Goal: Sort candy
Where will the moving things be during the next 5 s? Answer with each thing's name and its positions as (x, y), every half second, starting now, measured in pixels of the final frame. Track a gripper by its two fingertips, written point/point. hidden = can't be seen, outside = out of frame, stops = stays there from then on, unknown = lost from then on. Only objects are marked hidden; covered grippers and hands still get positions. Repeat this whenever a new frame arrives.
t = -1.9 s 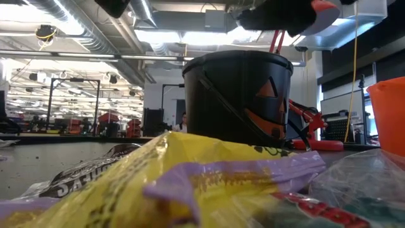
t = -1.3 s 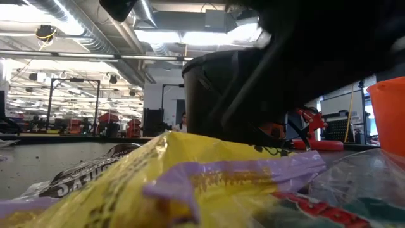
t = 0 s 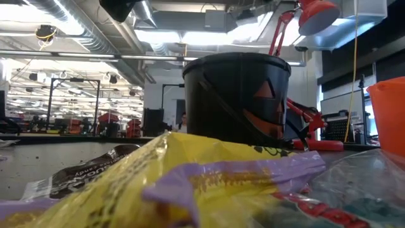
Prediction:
brown chocolate candy packet: (90, 175) (90, 175) (90, 175) (90, 175) (96, 177) (101, 178) hidden hidden hidden hidden hidden
left gripper: outside outside outside (108, 51)/(146, 27) (118, 121)/(147, 103) (126, 166)/(148, 152) (126, 108)/(142, 97) (126, 50)/(136, 42) (161, 95)/(172, 94) (155, 161)/(171, 154) (161, 158)/(170, 155)

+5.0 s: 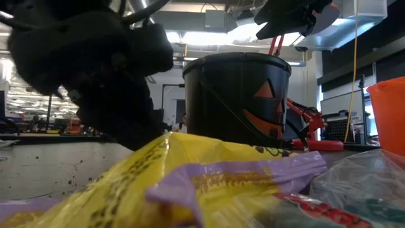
brown chocolate candy packet: hidden (170, 38) (206, 5) (215, 46) hidden hidden hidden hidden hidden hidden hidden
left gripper: (161, 158)/(170, 155) (168, 66)/(176, 61) (201, 13)/(206, 6) (217, 50)/(219, 46) (216, 54)/(218, 42) outside outside outside outside outside outside
right gripper: (254, 21)/(257, 37) (255, 21)/(257, 37) (238, 18)/(254, 32) (244, 0)/(249, 6) outside outside (278, 113)/(256, 119) (291, 162)/(266, 156) outside outside outside

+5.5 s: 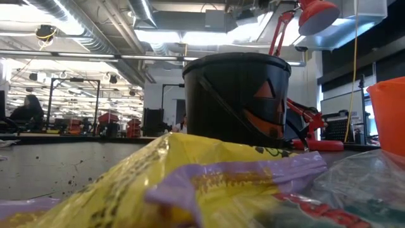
clear-wrapped green ring candy: (345, 203) (345, 203) (345, 203) (345, 203) (345, 203) (345, 203) (345, 203) (347, 188) (352, 164) (356, 139) (329, 199)
small gold-wrapped candy: hidden (247, 9) (249, 43) hidden hidden hidden hidden hidden hidden hidden hidden
right gripper: outside (252, 9)/(254, 8) (251, 48)/(253, 46) (237, 61)/(240, 60) (224, 42)/(230, 52) outside outside outside outside (310, 171)/(288, 158) (266, 142)/(244, 138)

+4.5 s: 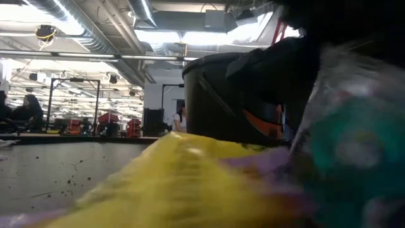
clear-wrapped green ring candy: (356, 139) (329, 199) (332, 201) (311, 154) (305, 36) hidden (351, 38) (380, 57) (385, 57) (391, 56) (397, 63)
right gripper: (310, 171)/(288, 158) (266, 142)/(244, 138) (297, 193)/(256, 177) (293, 140)/(278, 134) (302, 26)/(295, 25) outside (350, 31)/(353, 27) (375, 51)/(378, 48) (382, 51)/(385, 48) (389, 52)/(392, 49) (397, 61)/(400, 58)

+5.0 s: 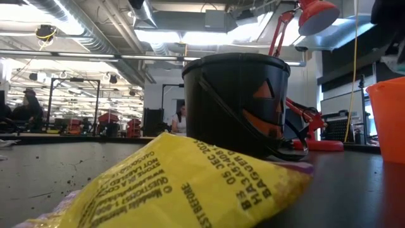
right gripper: (397, 61)/(400, 58) (404, 63)/(392, 56) (404, 49)/(387, 49) (399, 44)/(382, 47) (369, 29)/(359, 31) (314, 4)/(318, 2) (305, 4)/(309, 10) (292, 16)/(295, 35) outside outside (250, 108)/(199, 130)

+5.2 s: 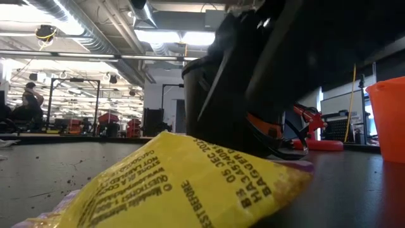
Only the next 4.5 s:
yellow and purple candy packet: (174, 187) (151, 187) (133, 187) (131, 187) (125, 195) (119, 203) (118, 190) (133, 82) (168, 24) (211, 34)
right gripper: (250, 108)/(199, 130) (224, 145)/(187, 147) (201, 174)/(176, 161) (188, 171)/(166, 158) (164, 169)/(147, 158) (139, 167)/(128, 158) (141, 167)/(132, 158) (162, 73)/(153, 65) (190, 19)/(184, 14) (221, 35)/(222, 31)

